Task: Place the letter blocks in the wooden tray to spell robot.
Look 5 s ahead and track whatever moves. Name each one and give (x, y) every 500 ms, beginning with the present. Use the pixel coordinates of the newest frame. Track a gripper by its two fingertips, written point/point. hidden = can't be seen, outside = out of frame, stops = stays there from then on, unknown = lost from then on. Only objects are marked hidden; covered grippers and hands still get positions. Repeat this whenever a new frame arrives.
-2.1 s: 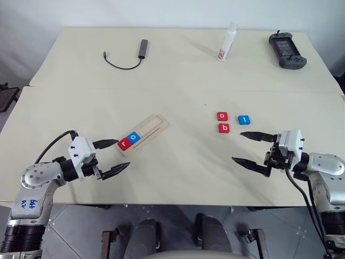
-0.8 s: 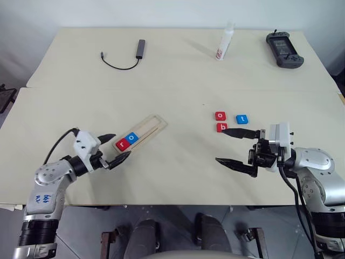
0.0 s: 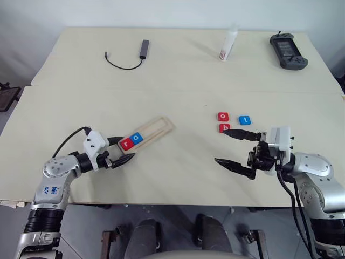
wooden tray: (146, 136) (194, 158) stops
red letter r block: (127, 144) (172, 156) (175, 154) stops
blue letter o block: (136, 138) (183, 156) stops
red letter b block: (224, 128) (226, 129) (225, 129) (224, 128) (222, 128) (224, 128) (224, 128) (225, 127) (236, 140) (248, 154) (253, 162)
left gripper: (124, 138)/(135, 153) (173, 147)/(174, 169) (160, 147)/(161, 170) (139, 142)/(144, 165) (127, 136)/(137, 159) (129, 138)/(141, 160) (129, 140)/(142, 162) (135, 135)/(148, 159) (143, 137)/(153, 162) (151, 140)/(159, 164) (156, 144)/(162, 170)
right gripper: (223, 131)/(214, 159) (257, 147)/(244, 171) (286, 156)/(266, 175) (295, 147)/(271, 161) (272, 122)/(250, 135) (249, 114)/(229, 123) (233, 121)/(215, 127) (230, 126)/(219, 128) (243, 135)/(230, 142) (257, 144)/(241, 156) (258, 152)/(252, 174)

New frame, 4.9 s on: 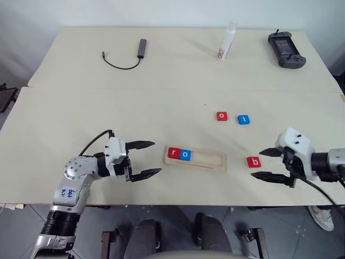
red letter b block: (254, 162) (251, 161) (234, 158) (214, 155) (200, 154) (200, 157) (198, 156) stops
left gripper: (155, 143)/(162, 169) (157, 146)/(162, 174) (156, 147)/(161, 175) (155, 148)/(161, 174) (154, 148)/(160, 174) (152, 145)/(159, 170) (146, 138)/(154, 160) (146, 133)/(155, 155) (147, 138)/(156, 160) stops
right gripper: (259, 153)/(251, 174) (256, 149)/(255, 172) (238, 150)/(238, 166) (217, 149)/(216, 162) (205, 146)/(203, 159) (225, 138)/(218, 158) (281, 136)/(261, 151) (271, 105)/(249, 119) (257, 107)/(237, 118) (234, 111)/(214, 119) (226, 115)/(211, 118)

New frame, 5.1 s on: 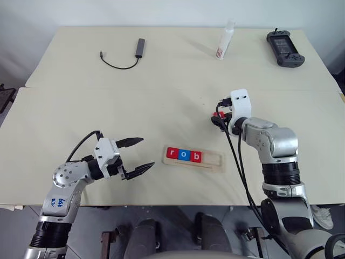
red letter o block: (219, 116) (230, 127) (241, 138) (246, 148) (250, 158) (238, 158) (222, 158) (210, 158) stops
left gripper: (144, 139)/(155, 162) (151, 140)/(161, 165) (153, 142)/(162, 168) (155, 144)/(162, 170) (156, 146)/(162, 172) (155, 146)/(161, 173) (154, 145)/(160, 172) stops
right gripper: (225, 115)/(212, 118) (237, 127)/(226, 130) (246, 134)/(237, 142) (250, 139)/(244, 154) (253, 144)/(250, 165) (238, 148)/(236, 164) (222, 150)/(220, 164) (210, 149)/(208, 164) (215, 150)/(213, 160) (219, 155)/(218, 157) (220, 155)/(220, 156)

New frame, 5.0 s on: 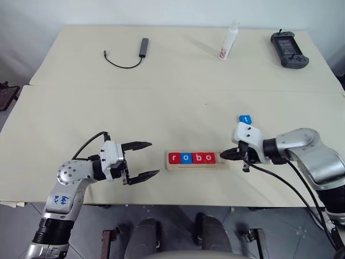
blue letter t block: (245, 120) (249, 121) (244, 120) (245, 120) (247, 125) (248, 135) (245, 153) (245, 153) (243, 153) (230, 154) (222, 157)
left gripper: (152, 144)/(160, 170) (148, 140)/(155, 165) (146, 138)/(153, 162) (149, 139)/(156, 165) (155, 139)/(162, 165) (160, 140)/(166, 165) (162, 141)/(166, 167) (156, 142)/(161, 169) (152, 145)/(158, 173) (149, 144)/(156, 171) (148, 144)/(156, 170)
right gripper: (220, 155)/(220, 156) (261, 141)/(247, 163) (286, 140)/(265, 152) (257, 119)/(237, 125) (256, 126)/(240, 130) (255, 136)/(241, 139) (255, 151)/(237, 158) (253, 140)/(248, 162) (242, 145)/(241, 161) (230, 148)/(231, 161) (221, 150)/(223, 164)

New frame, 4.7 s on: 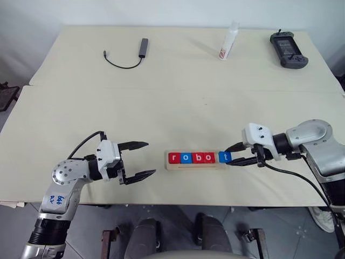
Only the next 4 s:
blue letter t block: (225, 157) (219, 158) (219, 158) (221, 158) (223, 158) (222, 158) (220, 158) stops
left gripper: (149, 144)/(156, 170) (148, 144)/(156, 170) (148, 144)/(156, 170) (148, 144)/(156, 170) (148, 143)/(156, 169) (148, 142)/(156, 169) (146, 142)/(154, 169) (144, 142)/(152, 168) (140, 142)/(148, 167)
right gripper: (225, 151)/(226, 163) (219, 149)/(220, 165) (217, 144)/(218, 157) (214, 149)/(214, 156) (221, 151)/(221, 153) (235, 151)/(235, 154) (239, 149)/(239, 153) (243, 148)/(242, 152) (247, 147)/(245, 158)

